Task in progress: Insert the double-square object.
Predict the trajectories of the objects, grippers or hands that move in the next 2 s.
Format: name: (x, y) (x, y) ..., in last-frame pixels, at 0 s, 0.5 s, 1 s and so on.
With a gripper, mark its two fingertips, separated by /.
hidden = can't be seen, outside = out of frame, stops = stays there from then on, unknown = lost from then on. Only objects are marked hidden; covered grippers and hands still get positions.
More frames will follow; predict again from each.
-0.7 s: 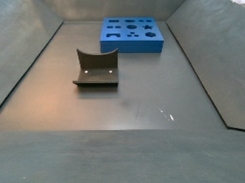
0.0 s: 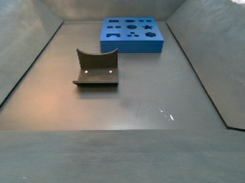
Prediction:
purple double-square peg: (121, 0) (118, 5) (115, 12) (115, 15) (116, 16)
robot gripper: outside outside (106, 9)/(123, 9) (106, 13)/(123, 12) (107, 15)/(124, 14)

